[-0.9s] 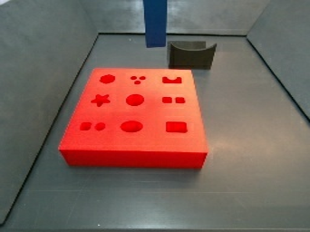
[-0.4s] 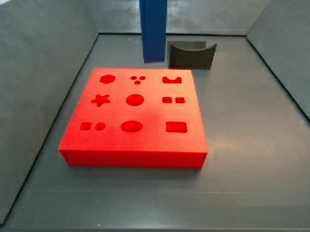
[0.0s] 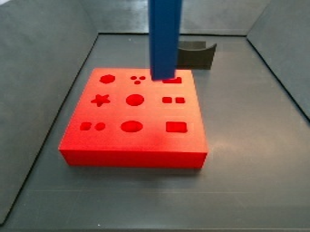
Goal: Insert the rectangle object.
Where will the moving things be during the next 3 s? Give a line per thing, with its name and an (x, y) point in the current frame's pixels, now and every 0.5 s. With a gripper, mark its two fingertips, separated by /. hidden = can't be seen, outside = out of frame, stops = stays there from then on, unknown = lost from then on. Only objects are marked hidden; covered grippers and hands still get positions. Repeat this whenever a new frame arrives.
blue rectangular peg: (165, 26) (178, 41) (204, 53) (215, 63) (198, 77) (188, 85) (186, 92)
robot gripper: outside (160, 6)/(205, 2) (190, 35)/(232, 31) (201, 48)/(239, 47) (185, 63)/(219, 63) (176, 74)/(209, 73) (175, 83)/(207, 83)

